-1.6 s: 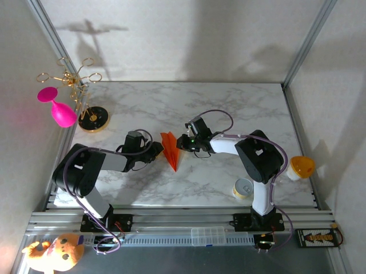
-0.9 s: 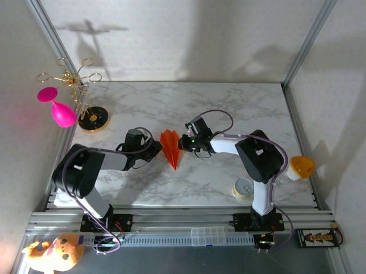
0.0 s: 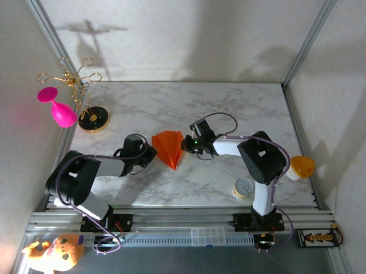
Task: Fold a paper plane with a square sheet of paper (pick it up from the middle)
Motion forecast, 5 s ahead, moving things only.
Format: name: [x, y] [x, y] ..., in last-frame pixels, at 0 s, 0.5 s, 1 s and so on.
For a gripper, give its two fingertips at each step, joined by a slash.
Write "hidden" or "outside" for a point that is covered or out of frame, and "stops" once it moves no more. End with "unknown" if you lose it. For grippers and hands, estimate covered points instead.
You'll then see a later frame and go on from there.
robot's left gripper: [156, 152]/[156, 152] [153, 150]/[156, 147] [163, 153]/[166, 151] [164, 154]/[168, 151] [162, 150]/[168, 147] [168, 155]/[173, 152] [172, 155]/[179, 153] [172, 156]/[178, 155] [171, 154]/[173, 154] [169, 154]/[172, 153] [170, 151]/[171, 151]

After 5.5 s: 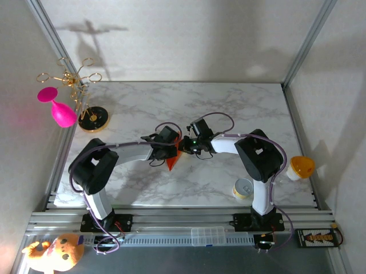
orange paper plane: [173, 148] [174, 148] [178, 130] [184, 118] [183, 118] [183, 119] [183, 118] [182, 118] stops
robot's left gripper: [169, 152]/[172, 152] [172, 153]/[173, 153] [176, 132]/[176, 132] [181, 121]/[181, 121] [179, 124]/[182, 124] [179, 124]/[183, 124] [178, 124]/[184, 124] [178, 123]/[184, 123] [177, 114]/[185, 113] [144, 102]/[161, 96] [88, 145]/[107, 131]
robot's right gripper: [179, 149]/[180, 149] [179, 148]/[181, 149] [204, 124]/[216, 130] [212, 126]/[230, 132] [212, 127]/[229, 133] [211, 128]/[228, 134] [210, 130]/[226, 135] [210, 130]/[226, 135] [210, 126]/[227, 132] [228, 105]/[248, 112] [252, 123]/[273, 130]

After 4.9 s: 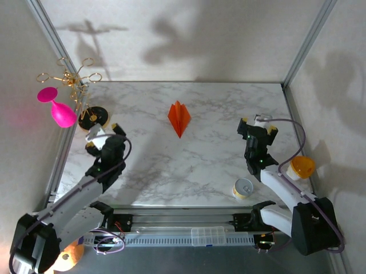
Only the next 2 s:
robot's left gripper: [93, 139]/[112, 126] [83, 150]/[102, 137] [97, 140]/[117, 134] [101, 132]/[120, 126] [101, 132]/[121, 127]
robot's right gripper: [248, 119]/[269, 126] [250, 131]/[271, 136] [244, 130]/[263, 132] stops

